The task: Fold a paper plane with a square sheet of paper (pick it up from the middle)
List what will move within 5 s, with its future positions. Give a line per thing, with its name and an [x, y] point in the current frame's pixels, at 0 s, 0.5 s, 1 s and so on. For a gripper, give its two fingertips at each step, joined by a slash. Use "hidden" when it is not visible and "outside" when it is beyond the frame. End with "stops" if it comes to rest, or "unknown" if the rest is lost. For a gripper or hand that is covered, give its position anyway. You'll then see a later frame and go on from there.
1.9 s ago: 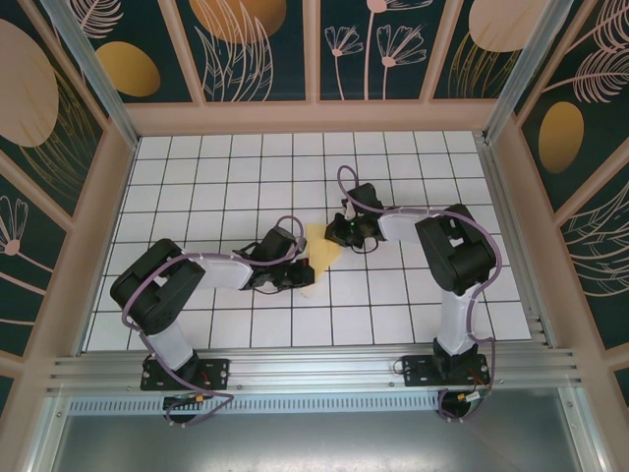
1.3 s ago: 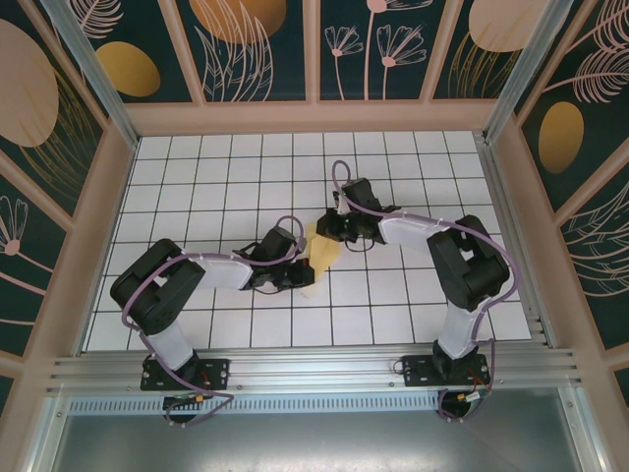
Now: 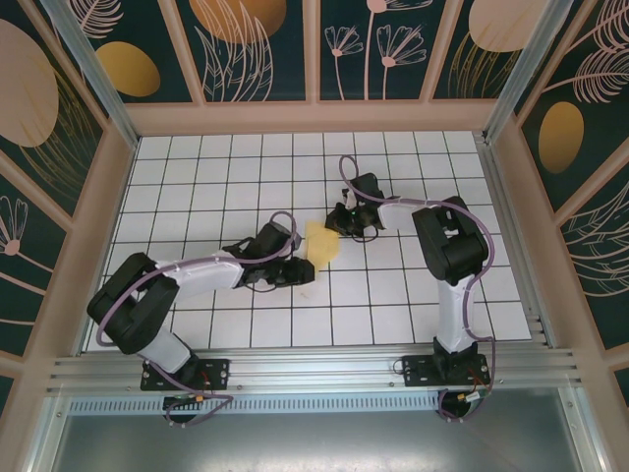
robot's left gripper: [302, 279]/[312, 277] [309, 247]/[315, 246] [313, 253]/[316, 253] [313, 258]/[315, 257] [313, 260]/[315, 260] [314, 261]/[316, 260] [314, 261]/[316, 261] [314, 262]/[316, 261] [315, 263]/[317, 262] [313, 257]/[318, 256] [310, 257]/[311, 257]
robot's right gripper: [327, 227]/[329, 228] [325, 223]/[328, 224] [333, 211]/[340, 214] [337, 245]/[346, 249] [334, 244]/[343, 250] [330, 244]/[339, 249] [325, 242]/[334, 248] [321, 241]/[328, 246] [318, 241]/[323, 244] stops

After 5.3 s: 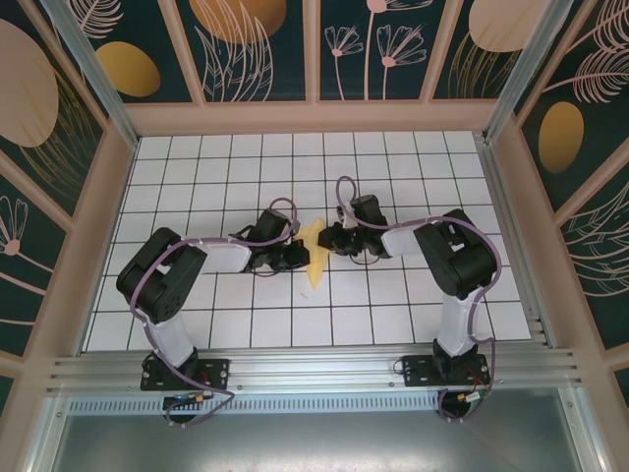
yellow folded paper: [313, 251] [312, 251] [316, 245] [329, 241] [325, 257] [313, 261] [306, 263] stops
robot's left gripper: [308, 261]/[309, 261] [308, 261]/[308, 261] [308, 258]/[310, 257] [275, 235]/[280, 233] [228, 239]/[234, 234] [219, 243]/[227, 237] [222, 244]/[229, 238] [230, 247]/[238, 241] [250, 255]/[258, 250] [276, 259]/[284, 255] [312, 256]/[316, 254]
robot's right gripper: [317, 242]/[321, 244] [310, 243]/[314, 244] [315, 245]/[316, 245] [335, 226]/[336, 226] [324, 252]/[326, 251] [311, 258]/[316, 256] [281, 262]/[300, 258] [307, 260]/[309, 260] [317, 265]/[318, 265] [323, 265]/[324, 265] [321, 266]/[324, 267]

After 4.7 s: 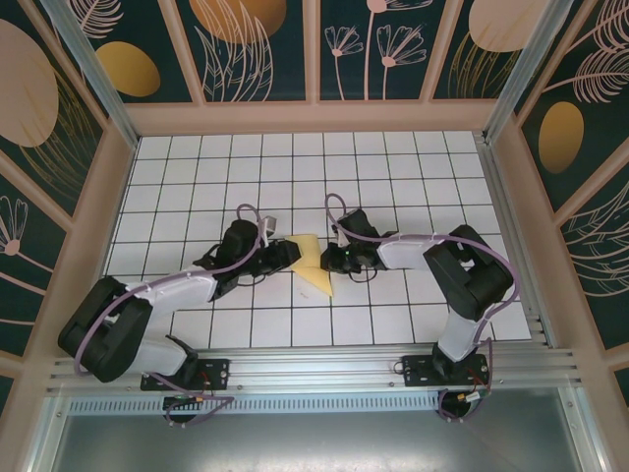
robot's left gripper: [295, 256]/[302, 253] [308, 266]/[311, 264] [308, 266]/[311, 264] [307, 265]/[313, 263] [282, 262]/[297, 254] [287, 275]/[298, 265] [290, 274]/[300, 264] [292, 273]/[302, 263] [295, 272]/[302, 265] [298, 271]/[304, 265] [301, 265]/[302, 264]

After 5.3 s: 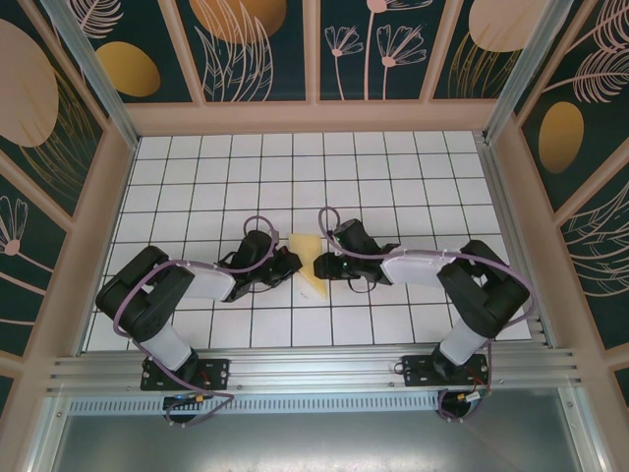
robot's left gripper: [302, 264]/[302, 264] [303, 261]/[304, 261] [303, 261]/[304, 261] [301, 263]/[304, 261] [291, 255]/[302, 245] [289, 255]/[299, 248] [300, 259]/[307, 252] [307, 259]/[315, 253] [311, 261]/[319, 255] stops
robot's right gripper: [317, 269]/[327, 269] [313, 278]/[324, 271] [309, 280]/[316, 274] [312, 276]/[313, 275] [317, 279]/[317, 279] stops

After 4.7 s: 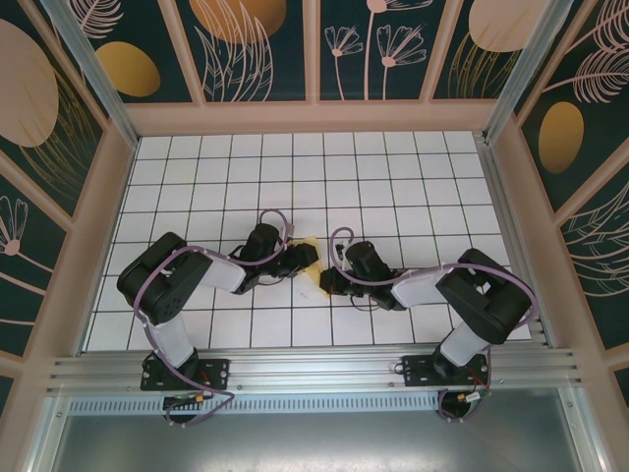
robot's left gripper: [311, 263]/[319, 257] [312, 262]/[321, 256] [314, 248]/[323, 242] [312, 255]/[320, 249] [312, 254]/[320, 248] [313, 257]/[321, 251] [315, 261]/[322, 255] stops

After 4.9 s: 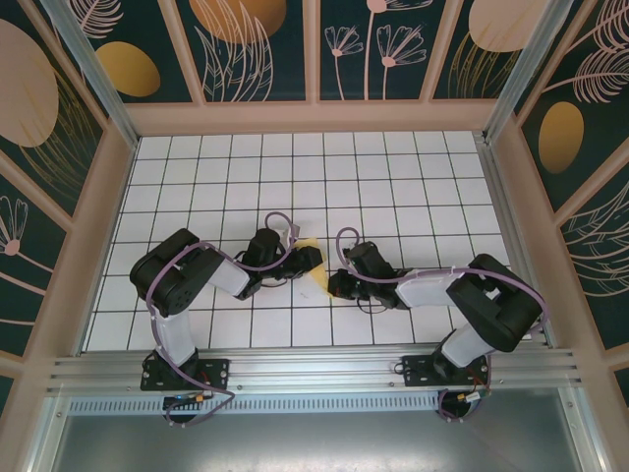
robot's right gripper: [329, 287]/[330, 287] [331, 278]/[333, 278] [322, 281]/[322, 281] [323, 287]/[324, 287] [321, 288]/[322, 288] [322, 293]/[322, 293] [325, 298]/[325, 299] [326, 298]/[327, 298] [325, 292]/[326, 292] [315, 281]/[316, 281] [314, 282]/[314, 283]

